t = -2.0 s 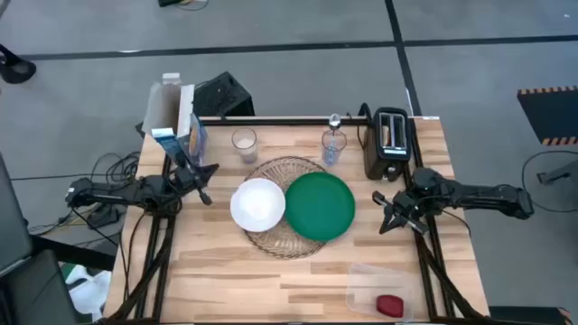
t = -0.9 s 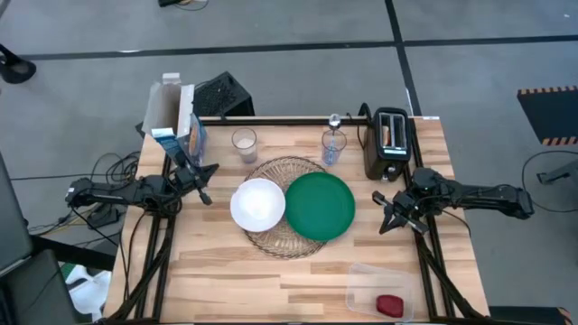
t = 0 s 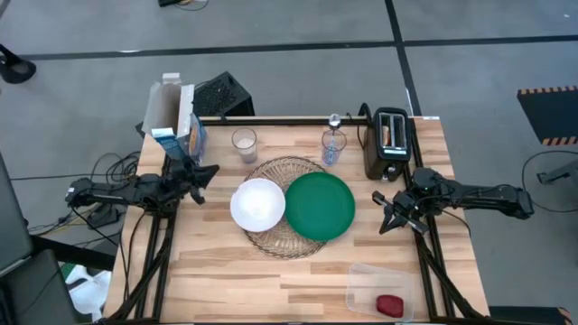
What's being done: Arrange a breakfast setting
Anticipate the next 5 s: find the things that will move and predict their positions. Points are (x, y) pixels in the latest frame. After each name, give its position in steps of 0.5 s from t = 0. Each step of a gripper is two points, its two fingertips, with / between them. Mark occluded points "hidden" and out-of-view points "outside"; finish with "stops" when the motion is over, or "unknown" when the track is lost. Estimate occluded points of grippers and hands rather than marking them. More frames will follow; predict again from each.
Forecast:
blue cereal box: (177, 127) (177, 127) (177, 127) (177, 127) (177, 127) (177, 127) (177, 127) (177, 129) (176, 131) (178, 126) (176, 100)
robot's left gripper: (220, 168)/(220, 168) (222, 169)/(222, 169) (233, 155)/(233, 155) (215, 132)/(221, 140) (183, 123)/(197, 134) (178, 116)/(190, 124) (175, 116)/(187, 122) (173, 127)/(185, 133) (174, 142)/(180, 145) (174, 136)/(174, 136) (174, 116)/(174, 116)
robot's right gripper: (381, 234)/(379, 232) (380, 233)/(378, 232) (379, 228)/(377, 226) (379, 218)/(377, 216) (371, 204)/(370, 202) (369, 203)/(367, 201) (368, 203)/(367, 201) (368, 203)/(367, 201) (368, 203)/(367, 201) (369, 203)/(367, 201) (367, 197)/(364, 191)

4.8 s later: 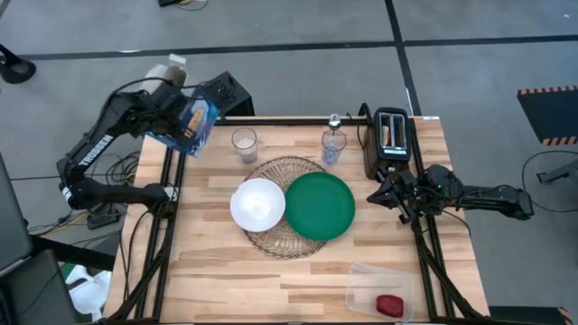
blue cereal box: (179, 110) (172, 84) (213, 92) (251, 101) (279, 113) (294, 121) (305, 126) (313, 129) (316, 133) (314, 136) (311, 141)
robot's left gripper: (175, 125)/(175, 125) (167, 101)/(167, 101) (202, 98)/(202, 98) (239, 112)/(239, 112) (261, 125)/(261, 125) (272, 132)/(272, 132) (279, 137)/(279, 137) (288, 141)/(288, 141) (292, 145)/(292, 145) (293, 149)/(293, 149) (288, 161)/(288, 161)
robot's right gripper: (368, 200)/(366, 197) (365, 191)/(362, 179) (367, 190)/(362, 176) (366, 186)/(363, 171) (361, 174)/(361, 162) (360, 177)/(360, 163) (358, 179)/(357, 160) (353, 180)/(351, 157) (344, 180)/(342, 155) (338, 175)/(336, 150) (343, 178)/(339, 152)

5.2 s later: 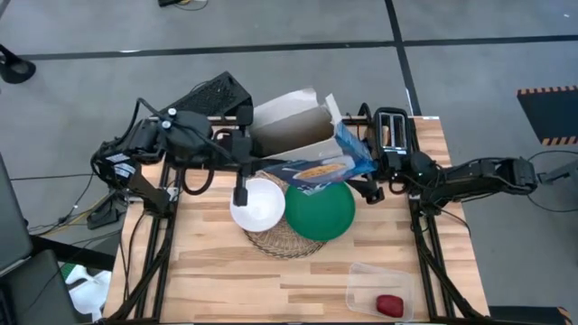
blue cereal box: (310, 144) (308, 147) (307, 144) (307, 141) (308, 142) (308, 142) (308, 148) (310, 166) (312, 182) (312, 185) (312, 189)
robot's left gripper: (285, 161)/(285, 161) (289, 156)/(289, 156) (289, 154)/(289, 154) (292, 147)/(292, 147) (292, 141)/(292, 141) (287, 145)/(287, 150) (252, 111)/(257, 129) (225, 120)/(231, 136) (206, 161)/(213, 176) (217, 203)/(222, 216) (223, 212)/(228, 225)
robot's right gripper: (346, 179)/(341, 152) (336, 186)/(327, 157) (331, 182)/(323, 157) (333, 180)/(325, 154) (336, 179)/(327, 153) (337, 177)/(329, 154) (345, 177)/(338, 155) (345, 187)/(338, 167) (347, 199)/(339, 179) (342, 199)/(337, 181) (341, 203)/(337, 185)

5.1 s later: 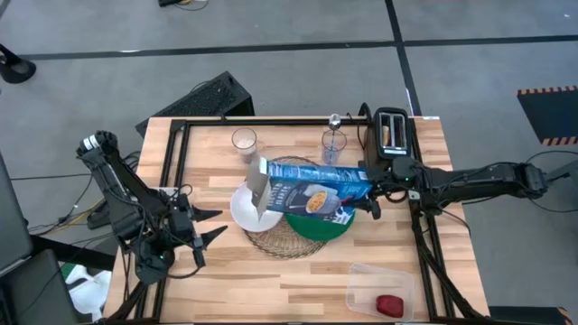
blue cereal box: (312, 190) (312, 191) (310, 191) (307, 191) (303, 190) (299, 189) (296, 189) (294, 189) stops
robot's left gripper: (223, 212)/(228, 225) (224, 209)/(229, 222) (224, 209)/(229, 222) (224, 209)/(229, 222) (224, 208)/(229, 221) (224, 208)/(229, 221) (224, 207)/(229, 220) (225, 206)/(230, 219) (223, 204)/(229, 216) (229, 195)/(236, 206) (238, 205)/(243, 217)
robot's right gripper: (341, 203)/(337, 185) (343, 203)/(340, 186) (343, 202)/(339, 184) (337, 201)/(334, 182) (338, 199)/(336, 181) (337, 200)/(334, 182) (337, 196)/(334, 177) (328, 196)/(326, 178) stops

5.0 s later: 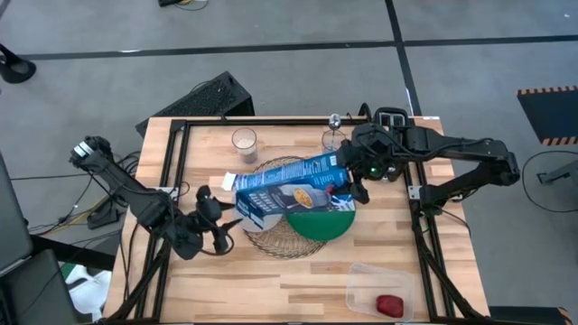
robot's left gripper: (238, 205)/(243, 217) (251, 201)/(255, 213) (259, 198)/(261, 205) (261, 198)/(261, 198) (262, 204)/(262, 204) (260, 202)/(260, 202) (260, 202)/(260, 202) (260, 202)/(260, 202) (261, 202)/(261, 202) (259, 199)/(259, 199) (259, 195)/(259, 195)
robot's right gripper: (330, 194)/(328, 175) (329, 193)/(326, 174) (329, 194)/(326, 175) (329, 187)/(327, 168) (321, 188)/(318, 169) (319, 188)/(317, 168) (319, 188)/(317, 168) (323, 195)/(319, 175) (326, 200)/(324, 179) (329, 204)/(327, 184) (330, 205)/(328, 186)

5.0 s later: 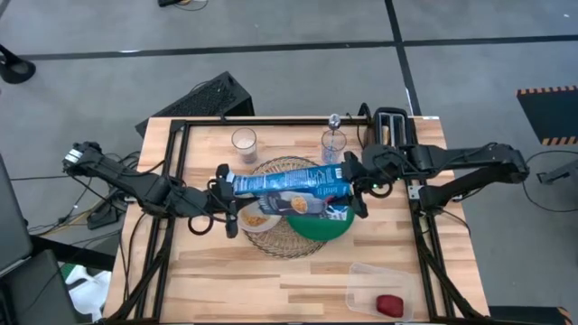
robot's left gripper: (259, 195)/(259, 195) (261, 195)/(261, 195) (261, 194)/(261, 194) (262, 195)/(262, 195) (266, 192)/(266, 192) (266, 191)/(266, 191) (266, 193)/(266, 193) (266, 193)/(266, 193) (266, 192)/(266, 192) stops
robot's right gripper: (330, 205)/(328, 186) (328, 210)/(326, 189) (327, 208)/(326, 185) (343, 196)/(342, 172) (339, 189)/(338, 165) (323, 194)/(322, 170) (311, 203)/(309, 177) (311, 206)/(309, 181) (306, 212)/(306, 187) (304, 211)/(304, 193) (308, 207)/(308, 199)

